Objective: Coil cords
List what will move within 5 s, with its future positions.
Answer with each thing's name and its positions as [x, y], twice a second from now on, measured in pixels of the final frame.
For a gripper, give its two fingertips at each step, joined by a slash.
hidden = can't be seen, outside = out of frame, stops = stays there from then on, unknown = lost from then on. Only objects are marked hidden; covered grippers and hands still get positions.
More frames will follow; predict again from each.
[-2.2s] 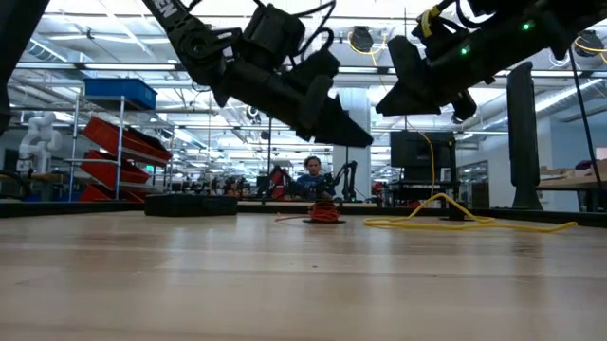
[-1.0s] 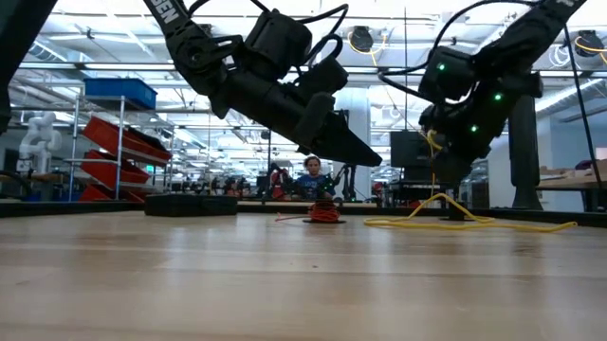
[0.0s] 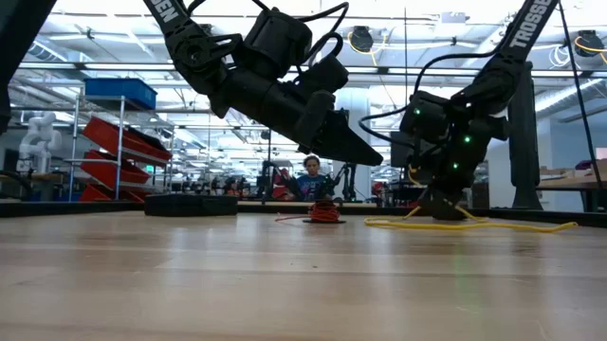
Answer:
black spool: [451, 209] [439, 196] [435, 131] [428, 79] [420, 30] [417, 20] [413, 16] [413, 16] [414, 11] [415, 5] [411, 3]
yellow cord: [453, 221] [444, 218] [430, 199] [425, 180] [423, 160] [421, 156] [418, 155] [412, 153] [408, 159] [403, 164] [403, 169]
robot's left gripper: [376, 162]/[379, 162] [375, 162]/[378, 163] [384, 133]/[391, 131] [401, 54]/[406, 46] [395, 66]/[403, 59] [393, 56]/[403, 55] [387, 65]/[399, 65] [392, 70]/[393, 70] [382, 102]/[382, 102] [378, 115]/[378, 115] [392, 109]/[392, 109]
robot's right gripper: [443, 206]/[443, 205] [434, 181]/[434, 181] [434, 116]/[434, 116] [423, 51]/[423, 51] [419, 13]/[419, 13] [420, 10]/[420, 10] [415, 5]/[415, 5] [416, 4]/[416, 4] outside outside outside

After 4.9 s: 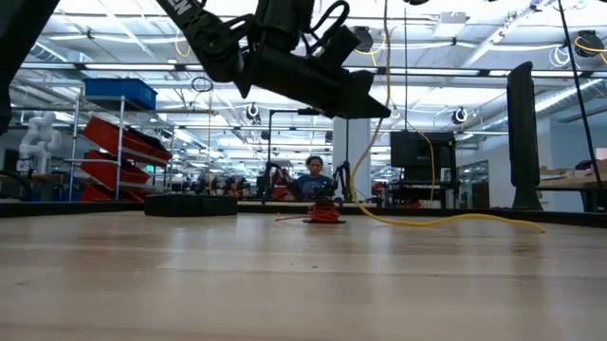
black spool: [415, 1] [395, 10] [380, 41] [385, 62] [396, 81] [407, 100] [421, 111] [443, 107] [460, 84] [461, 46] [437, 21]
yellow cord: [400, 168] [412, 174] [421, 183] [424, 184] [417, 164] [410, 145] [397, 136] [386, 134] [379, 140] [380, 149] [390, 158]
robot's left gripper: [387, 112]/[387, 112] [404, 98]/[404, 98] [417, 88]/[417, 88] [424, 80]/[424, 80] [413, 96]/[413, 96] [402, 51]/[402, 51] [385, 41]/[385, 41] [374, 48]/[374, 48] [368, 57]/[368, 57] [369, 77]/[369, 77] [390, 85]/[390, 85]
robot's right gripper: outside outside [388, 26]/[388, 26] [385, 54]/[385, 54] [389, 70]/[389, 70] [409, 86]/[409, 86] [414, 98]/[414, 98] [436, 88]/[436, 88] [460, 74]/[460, 74] [459, 33]/[459, 33] [437, 5]/[437, 5]

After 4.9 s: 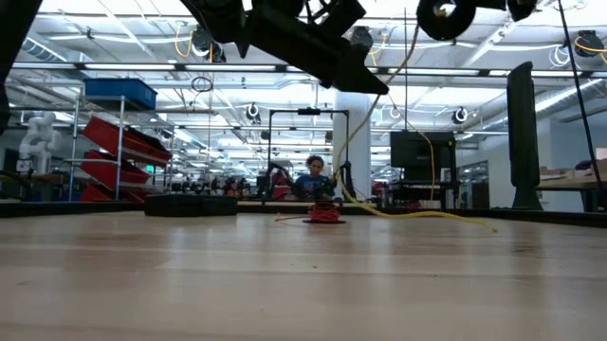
black spool: [446, 14] [402, 49] [391, 80] [400, 103] [413, 92] [423, 62] [419, 40] [422, 27] [426, 25] [427, 30] [428, 36]
yellow cord: [386, 154] [407, 173] [417, 180] [414, 183] [410, 182] [410, 177] [410, 164] [410, 152] [409, 149] [406, 153] [405, 157]
robot's left gripper: [384, 89]/[384, 89] [401, 73]/[401, 73] [406, 69]/[406, 69] [399, 71]/[399, 71] [385, 93]/[385, 93] [396, 77]/[397, 77] [399, 82]/[402, 83] [396, 77]/[400, 77] [385, 97]/[389, 98] [382, 107]/[386, 108] [376, 125]/[380, 126]
robot's right gripper: outside [394, 22]/[394, 22] [387, 65]/[387, 65] [400, 90]/[400, 90] [409, 85]/[409, 85] [417, 46]/[417, 46] [411, 22]/[411, 22] [420, 11]/[420, 11] [424, 12]/[424, 12] [424, 20]/[424, 20] [425, 26]/[425, 26]

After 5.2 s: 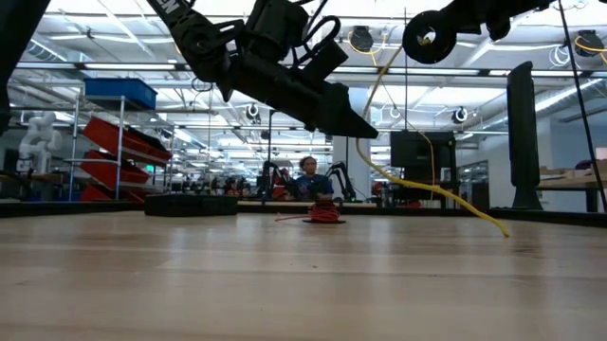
black spool: [429, 38] [429, 39] [429, 37] [424, 35] [403, 42] [382, 59] [381, 70] [397, 57] [400, 51] [400, 48] [399, 45]
yellow cord: [405, 158] [409, 158] [408, 158] [409, 159] [424, 173] [428, 180] [364, 168] [343, 165] stops
robot's left gripper: [371, 131]/[376, 133] [366, 133]/[371, 133] [369, 126]/[374, 125] [374, 128]/[375, 128] [387, 130]/[388, 130] [412, 127]/[412, 127] [418, 133]/[418, 133] [382, 92]/[387, 93] [361, 104]/[368, 105] [369, 117]/[376, 116] [368, 123]/[375, 123]
robot's right gripper: [425, 27]/[425, 27] [425, 28]/[425, 28] [425, 25]/[425, 25] [424, 23]/[424, 23] [405, 20]/[405, 20] [382, 48]/[382, 48] [378, 59]/[378, 59] [399, 44]/[399, 44] [401, 39]/[401, 39] [400, 35]/[400, 35] [400, 34]/[400, 34]

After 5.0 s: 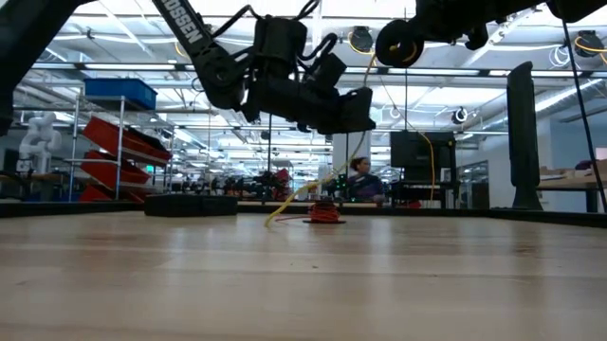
black spool: [399, 45] [399, 45] [393, 56] [386, 68] [382, 79] [386, 85] [391, 93] [390, 104] [399, 120] [408, 135] [429, 117]
yellow cord: [340, 166] [344, 167] [347, 170] [349, 174] [350, 177] [346, 177] [346, 172] [340, 163] [335, 166] [330, 170] [330, 168]
robot's left gripper: [368, 123]/[375, 123] [389, 125]/[390, 125] [399, 127]/[399, 127] [415, 114]/[415, 114] [418, 129]/[419, 130] [422, 132]/[422, 132] [423, 117]/[423, 117] [419, 101]/[419, 101] [414, 113]/[414, 113] [405, 126]/[405, 126] [399, 137]/[400, 137]
robot's right gripper: [400, 34]/[400, 34] [400, 35]/[400, 35] [386, 34]/[386, 34] [380, 54]/[380, 54] [380, 82]/[380, 82] [384, 81]/[384, 81] [388, 86]/[388, 86] [385, 98]/[385, 98] [388, 112]/[388, 112] [399, 126]/[399, 126] [416, 110]/[416, 110]

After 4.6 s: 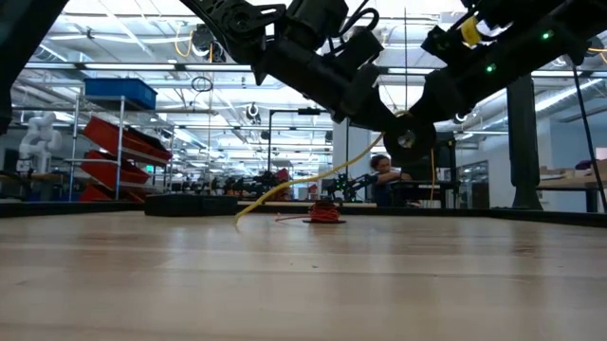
black spool: [410, 138] [434, 112] [447, 89] [453, 79] [458, 81] [459, 82] [457, 79] [456, 68] [445, 29] [418, 16] [396, 35]
yellow cord: [329, 170] [330, 168] [343, 150] [350, 138] [354, 142] [356, 143] [357, 142] [367, 135] [375, 119] [358, 89] [324, 64]
robot's left gripper: [403, 129]/[403, 129] [400, 136]/[401, 136] [401, 137]/[402, 137] [388, 159]/[388, 160] [374, 161]/[374, 163] [354, 161]/[352, 162] [346, 167]/[344, 168] [355, 163]/[355, 163] [365, 147]/[365, 147] [385, 133]/[385, 133] [369, 153]/[371, 153]
robot's right gripper: [399, 125]/[399, 125] [421, 105]/[421, 105] [431, 73]/[431, 73] [435, 66]/[435, 66] [441, 69]/[441, 69] [442, 72]/[442, 72] [441, 70]/[441, 70] [441, 62]/[441, 62] [438, 18]/[438, 18] outside [404, 22]/[404, 22]

